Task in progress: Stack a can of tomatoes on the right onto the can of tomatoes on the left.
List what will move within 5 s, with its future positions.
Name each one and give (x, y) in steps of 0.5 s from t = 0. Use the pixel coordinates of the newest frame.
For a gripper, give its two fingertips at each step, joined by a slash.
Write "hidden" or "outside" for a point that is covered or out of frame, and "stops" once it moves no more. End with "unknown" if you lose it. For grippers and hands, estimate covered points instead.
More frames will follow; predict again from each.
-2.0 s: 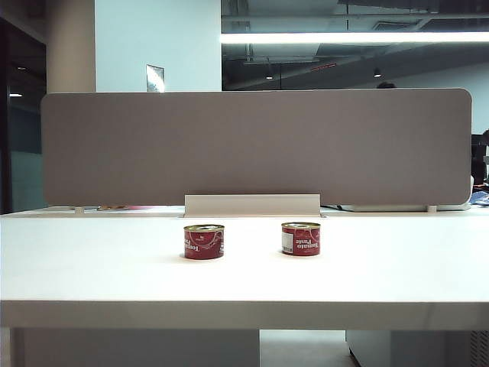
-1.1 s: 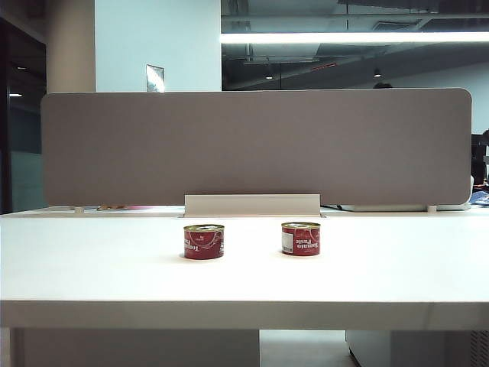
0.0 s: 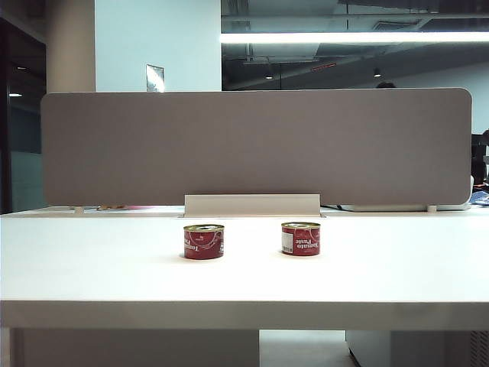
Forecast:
red tomato paste can: (301, 239) (301, 239) (301, 239) (301, 239) (301, 239) (301, 239) (300, 239) (295, 239) (290, 230) (274, 210) (209, 183)
robot's right gripper: outside (460, 87)/(483, 95) (355, 121)/(395, 132) (310, 161)/(351, 170) (286, 210)/(333, 212) (280, 231)/(329, 229) (273, 238)/(322, 237) (279, 234)/(311, 234) (281, 232)/(307, 231) (269, 203)/(295, 205) (199, 177)/(225, 177)

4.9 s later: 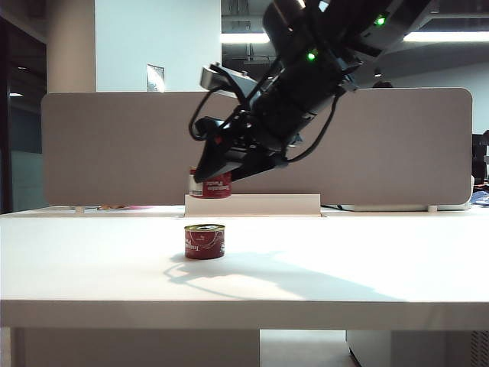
red tomato paste can: (210, 182) (203, 193) (203, 206) (204, 212) stops
robot's right gripper: (202, 177)/(228, 177) (193, 193)/(218, 191) (189, 208)/(215, 206) (193, 209)/(218, 206) (194, 210)/(220, 207) (188, 214)/(223, 210) (182, 187)/(229, 183) (274, 89)/(275, 89) (409, 80)/(412, 80) (481, 48)/(483, 49) outside

